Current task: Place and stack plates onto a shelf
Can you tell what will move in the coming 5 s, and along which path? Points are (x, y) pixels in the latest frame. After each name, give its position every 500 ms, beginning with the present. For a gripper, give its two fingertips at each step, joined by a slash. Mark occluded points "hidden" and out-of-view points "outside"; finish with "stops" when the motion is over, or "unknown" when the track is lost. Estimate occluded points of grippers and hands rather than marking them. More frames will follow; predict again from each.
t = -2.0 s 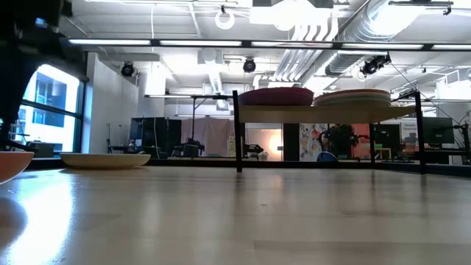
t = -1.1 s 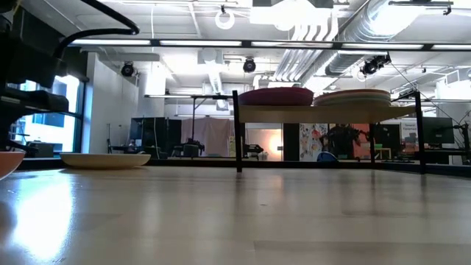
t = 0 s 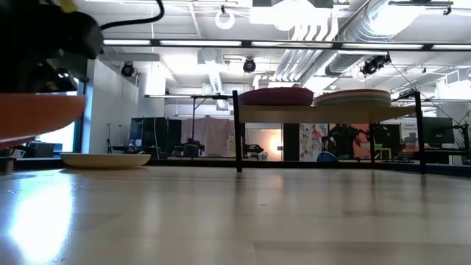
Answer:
orange plate: (0, 120) (88, 102) (107, 91) (125, 79) (141, 71) (148, 74) (159, 77) (170, 85) (198, 84) (236, 60) (259, 56)
robot's left gripper: (8, 121)/(8, 121) (95, 108)/(95, 108) (127, 89)/(127, 89) (122, 89)/(122, 89) (124, 90)/(124, 90) (126, 94)/(126, 94) (142, 87)/(142, 87) (142, 87)/(144, 85) (146, 85)/(151, 74) (164, 71)/(169, 61) (188, 64)/(192, 55)
robot's right gripper: outside (268, 12)/(275, 21) (236, 33)/(244, 41) (223, 51)/(235, 63) (212, 59)/(224, 72) (228, 78)/(236, 84) (226, 77)/(231, 81) (230, 79)/(231, 79) (251, 80)/(251, 80) (278, 49)/(278, 50) (290, 55)/(290, 55)

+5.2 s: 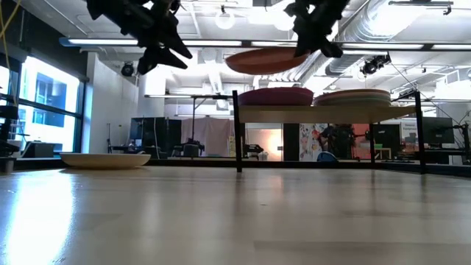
orange plate: (267, 60) (270, 73) (274, 86) (275, 91) stops
robot's left gripper: (187, 67)/(191, 58) (185, 70)/(189, 63) (185, 71)/(189, 64) (184, 72)/(188, 65) (184, 72)/(188, 65) (184, 72)/(188, 65) (183, 73)/(188, 66) (181, 76)/(185, 69) (162, 91)/(167, 86) (150, 98)/(155, 94) (144, 103)/(150, 100)
robot's right gripper: (295, 61)/(295, 61) (299, 75)/(299, 75) (300, 88)/(300, 88) (300, 93)/(300, 93) (299, 92)/(304, 96) (306, 84)/(311, 89) (307, 87)/(312, 91) (304, 86)/(310, 91) (305, 86)/(310, 90) (296, 78)/(301, 82) (307, 83)/(312, 86)

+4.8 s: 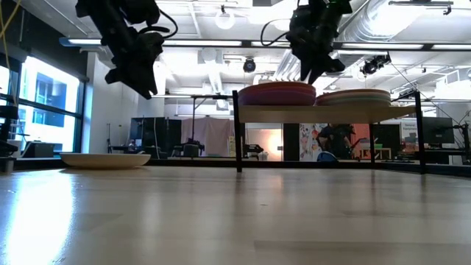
cream plate: (105, 160) (105, 160) (105, 160) (105, 160) (105, 160) (105, 160) (117, 145) (137, 121) (157, 96) (182, 83) (192, 72)
robot's left gripper: (150, 98)/(155, 95) (135, 118)/(139, 117) (121, 144)/(126, 144) (115, 155)/(120, 158) (112, 162)/(116, 165) (113, 163)/(114, 163) (102, 152)/(102, 152) (108, 130)/(108, 130) (140, 97)/(140, 97) (151, 83)/(151, 83) (155, 74)/(155, 74)
robot's right gripper: (303, 80)/(309, 84) (307, 83)/(312, 86) (307, 83)/(312, 86) (306, 83)/(311, 86) (304, 83)/(309, 86) (304, 83)/(309, 86) (304, 84)/(310, 87) (302, 83)/(307, 86) (296, 77)/(301, 81) (279, 64)/(284, 69) (262, 52)/(267, 58)

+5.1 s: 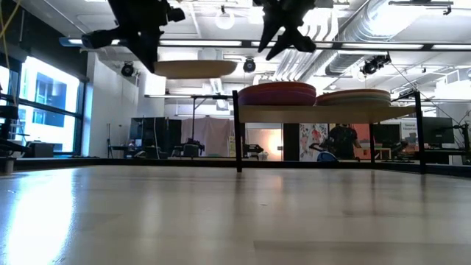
cream plate: (194, 69) (203, 54) (207, 45) (208, 47) (209, 48) (215, 53) (223, 56) (235, 58) (258, 67) (273, 77) (276, 79)
robot's left gripper: (155, 72)/(155, 72) (160, 61)/(160, 61) (163, 52)/(163, 52) (165, 53)/(165, 53) (169, 53)/(162, 58) (170, 50)/(162, 58) (170, 47)/(164, 55) (170, 52)/(166, 60) (166, 63)/(164, 70) (160, 76)/(162, 82) (158, 82)/(161, 87)
robot's right gripper: (261, 52)/(267, 58) (253, 43)/(260, 49) (248, 40)/(255, 46) (250, 43)/(251, 44) (252, 44)/(252, 44) (256, 51)/(256, 51) (261, 58)/(261, 58) (267, 62)/(267, 62) (286, 73)/(286, 73) (301, 82)/(301, 82) (303, 85)/(303, 85)

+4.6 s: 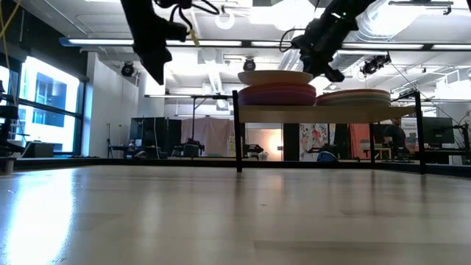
robot's left gripper: (159, 79)/(162, 84) (159, 82)/(163, 86) (160, 81)/(164, 86) (161, 82)/(164, 86) (161, 82)/(164, 86) (161, 82)/(164, 86) (160, 84)/(164, 88) (120, 83)/(124, 84) (111, 60)/(114, 58) (125, 59)/(125, 54) (131, 89)/(129, 84)
robot's right gripper: (301, 84)/(301, 84) (302, 85)/(302, 85) (304, 88)/(304, 88) (304, 89)/(304, 89) (305, 90)/(305, 90) (301, 89)/(306, 92) (302, 73)/(307, 76) (298, 54)/(301, 59) (301, 29)/(302, 36) (312, 21)/(310, 30) (319, 27)/(317, 37)

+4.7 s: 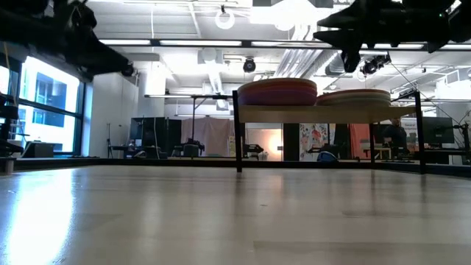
robot's left gripper: (129, 67)/(128, 62) (130, 99)/(128, 95) (130, 100)/(128, 96) (131, 105)/(130, 101) (131, 104)/(130, 101) (131, 104)/(130, 101) (131, 104)/(130, 101) (129, 88)/(126, 84) (125, 78)/(120, 73) (122, 69)/(116, 63) (122, 68)/(116, 63)
robot's right gripper: (316, 24)/(314, 33) (320, 26)/(317, 36) (329, 19)/(326, 28) (366, 11)/(361, 19) (363, 38)/(359, 45) (359, 75)/(356, 81) (359, 82)/(357, 87) (360, 82)/(357, 87) (371, 62)/(366, 68) (371, 72)/(366, 78) (371, 72)/(366, 78)

